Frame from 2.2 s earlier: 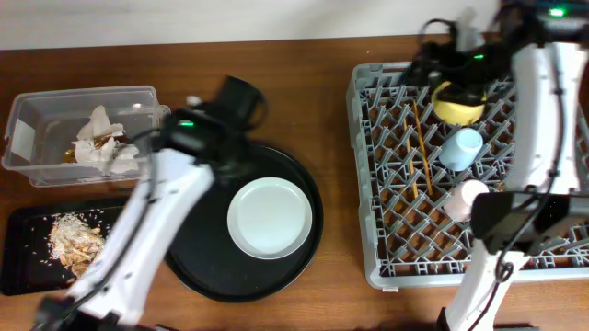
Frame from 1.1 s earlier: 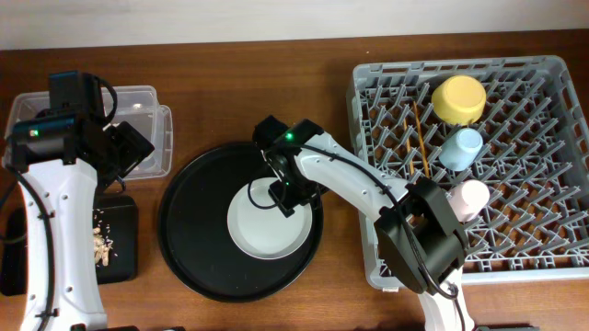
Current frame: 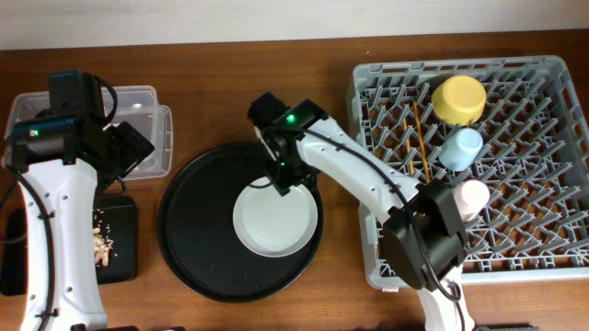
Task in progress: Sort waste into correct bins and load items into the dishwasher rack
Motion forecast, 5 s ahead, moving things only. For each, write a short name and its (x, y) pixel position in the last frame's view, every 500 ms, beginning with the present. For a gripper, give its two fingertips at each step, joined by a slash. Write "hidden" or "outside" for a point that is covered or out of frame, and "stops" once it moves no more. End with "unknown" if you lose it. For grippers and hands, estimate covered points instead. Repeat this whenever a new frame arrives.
white round plate: (275, 216) (288, 205) (335, 165) (383, 124) (414, 95) (400, 98) (387, 100) (381, 100) stops
robot's right gripper: (283, 187)/(303, 174) (293, 198)/(313, 186) (296, 207)/(296, 207) (323, 129)/(324, 129) (479, 87)/(479, 87) (460, 80)/(460, 80) (417, 93)/(418, 93) (360, 103)/(405, 89) (352, 142)/(413, 130) (328, 208)/(381, 186) (312, 191)/(362, 163)

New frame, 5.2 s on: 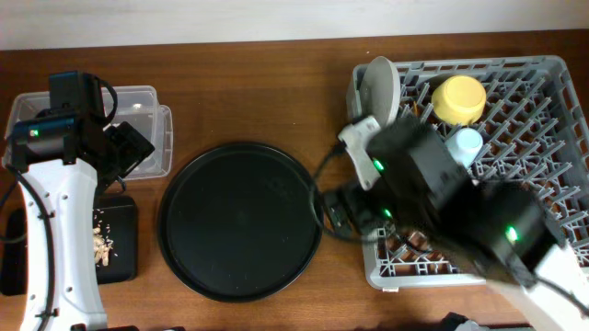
robot's left gripper: (97, 192)/(138, 153) (97, 192)/(138, 153) (97, 191)/(138, 153) (97, 191)/(138, 153) (98, 191)/(138, 153) (97, 191)/(138, 153) (97, 191)/(138, 153) (103, 212)/(146, 177) (145, 219)/(186, 198) (156, 222)/(197, 209) (149, 218)/(196, 211)
robot's right gripper: (319, 199)/(366, 167) (347, 235)/(384, 203) (368, 222)/(410, 194) (400, 202)/(448, 192) (409, 203)/(458, 195) stops

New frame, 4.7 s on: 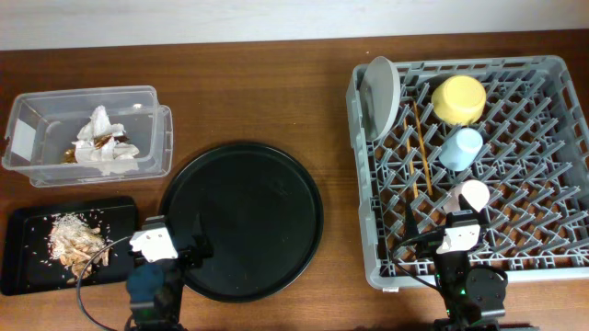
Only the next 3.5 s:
robot's left gripper: (153, 223)/(198, 214) (144, 214)/(194, 209) stops

